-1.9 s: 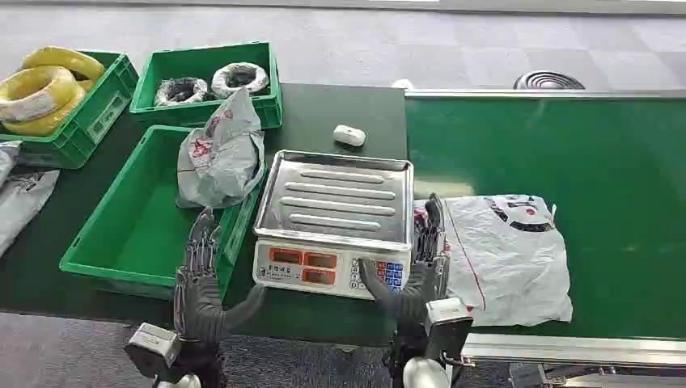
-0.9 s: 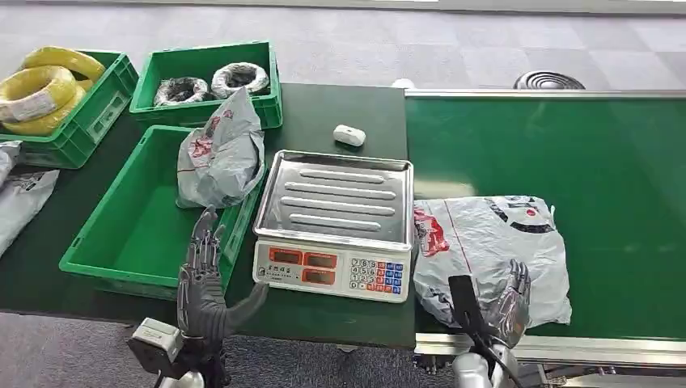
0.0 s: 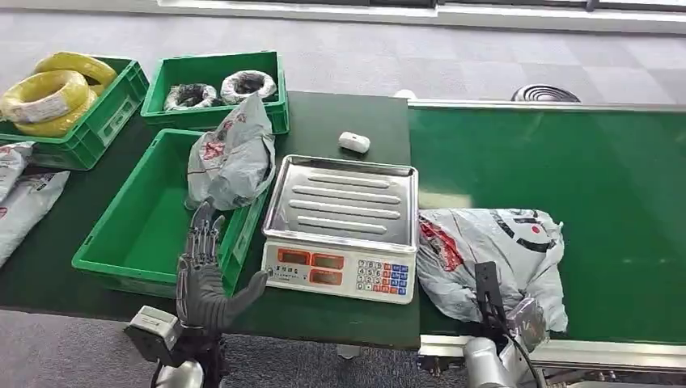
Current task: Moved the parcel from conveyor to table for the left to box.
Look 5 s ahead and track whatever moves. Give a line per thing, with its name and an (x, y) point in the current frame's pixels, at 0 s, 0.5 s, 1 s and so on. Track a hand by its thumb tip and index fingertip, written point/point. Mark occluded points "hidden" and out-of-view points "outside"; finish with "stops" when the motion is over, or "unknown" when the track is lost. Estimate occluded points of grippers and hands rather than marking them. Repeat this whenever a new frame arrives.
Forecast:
large white parcel bag with red and black logos: (492, 267) (489, 269) (510, 189) (449, 155) (388, 120) (365, 137) (356, 173) (354, 181) (357, 188) stops
small white parcel bag with red logo: hidden hidden hidden hidden hidden hidden hidden (683, 217) (681, 225) (679, 231) (677, 236)
left robot hand: (264, 273)/(210, 199) (260, 271)/(204, 197) (259, 274)/(203, 201) (262, 276)/(207, 203) (265, 277)/(212, 204) (268, 274)/(217, 201) (270, 272)/(220, 199) (271, 273)/(221, 198) (272, 273)/(220, 200) (276, 272)/(228, 200) (309, 261)/(277, 188)
right robot hand: (490, 287)/(524, 293) (489, 287)/(519, 294) (504, 229)/(538, 227) (473, 196)/(506, 191) (441, 162)/(475, 154) (418, 166)/(450, 157) (405, 194)/(433, 183) (400, 197)/(438, 173) (415, 183)/(499, 143) (449, 182)/(570, 136) (453, 194)/(579, 151)

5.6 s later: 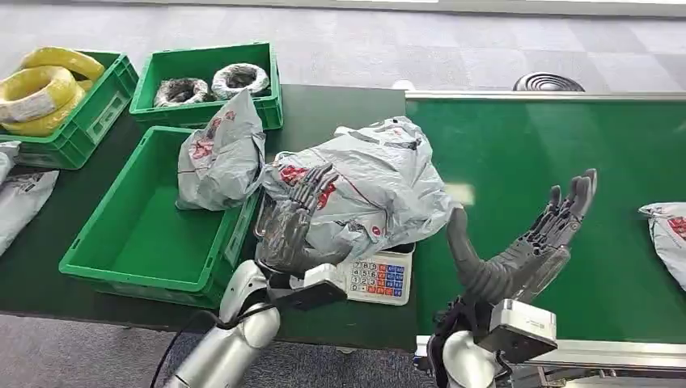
large white parcel bag with red and black logos: (360, 189) (360, 189) (366, 198) (376, 207) (383, 210) (389, 214) stops
small white parcel bag with red logo: (675, 242) (674, 247) (671, 252) (668, 256) (662, 259) (657, 262) (652, 264) (645, 266) (639, 267) (632, 268) (626, 269)
left robot hand: (348, 248)/(337, 174) (384, 289)/(398, 231) (379, 305)/(391, 275) (363, 286)/(371, 278) (301, 215)/(306, 207) (239, 145)/(241, 136) (270, 150)/(250, 114) (315, 194)/(307, 127) (332, 222)/(352, 168) (338, 234)/(358, 183) (345, 247)/(364, 197)
right robot hand: (458, 208)/(591, 169) (453, 204)/(586, 163) (442, 204)/(571, 161) (440, 205)/(567, 161) (443, 208)/(570, 165) (446, 211)/(573, 170) stops

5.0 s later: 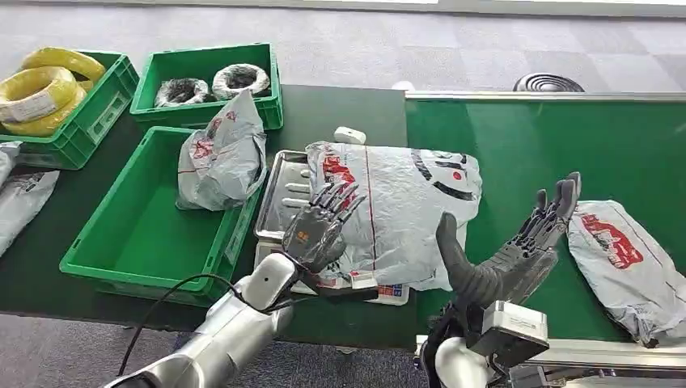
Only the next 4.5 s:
large white parcel bag with red and black logos: (390, 217) (387, 217) (386, 218) (385, 210) (375, 188) (318, 103) (228, 83) (192, 114) (184, 130) (179, 139)
small white parcel bag with red logo: (626, 269) (619, 270) (612, 270) (607, 271) (599, 270) (590, 270) (579, 269) (569, 269) (560, 269) (553, 269)
left robot hand: (345, 247)/(364, 197) (350, 259)/(370, 209) (355, 264)/(370, 232) (348, 258)/(359, 238) (334, 214)/(334, 191) (250, 142)/(233, 116) (184, 125)/(159, 104) (169, 152)/(136, 132) (181, 172)/(131, 127) (208, 175)/(125, 119)
right robot hand: (447, 213)/(575, 173) (448, 212)/(577, 171) (450, 209)/(580, 167) (450, 206)/(581, 164) (451, 208)/(582, 165) (454, 214)/(585, 175) (452, 214)/(582, 176) (448, 216)/(575, 177) (445, 216)/(567, 177) (441, 212)/(554, 174)

